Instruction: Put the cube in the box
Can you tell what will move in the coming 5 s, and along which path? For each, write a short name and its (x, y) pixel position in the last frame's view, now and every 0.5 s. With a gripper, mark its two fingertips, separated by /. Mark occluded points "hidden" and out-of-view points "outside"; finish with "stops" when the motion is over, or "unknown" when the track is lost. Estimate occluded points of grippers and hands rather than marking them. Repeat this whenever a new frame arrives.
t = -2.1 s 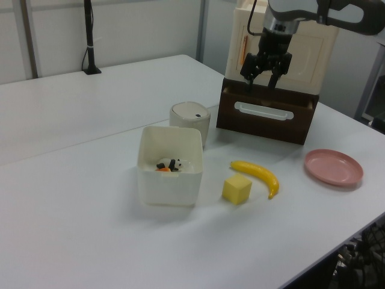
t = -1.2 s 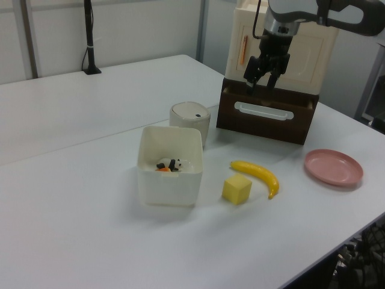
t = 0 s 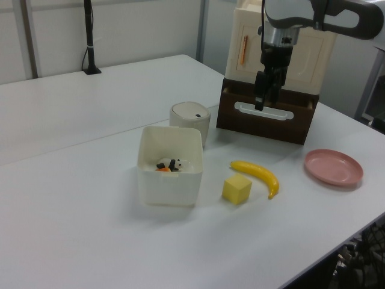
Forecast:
gripper: (273, 102)/(260, 110) (292, 103)/(286, 113) (295, 111)/(288, 120) (269, 126)/(254, 136) (252, 146)/(234, 155) (249, 157)/(230, 167) (244, 170)/(226, 181) (241, 175)/(224, 186) stops

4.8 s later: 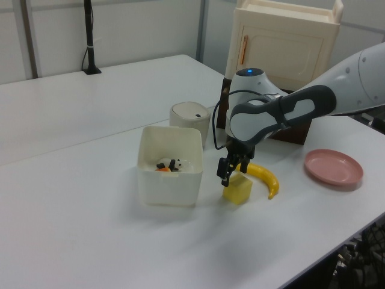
yellow cube: (238, 189) (238, 189) (237, 189) (234, 172) (224, 142) (199, 128) (185, 154) (182, 168) stops
gripper: (242, 172)/(225, 185) (242, 174)/(226, 187) (241, 181)/(229, 191) (237, 172)/(226, 179) (234, 133)/(221, 139) (205, 122)/(192, 128) (195, 116)/(173, 127) (210, 118)/(188, 128) (255, 101)/(231, 108) (278, 101)/(252, 106) (276, 103)/(252, 106)

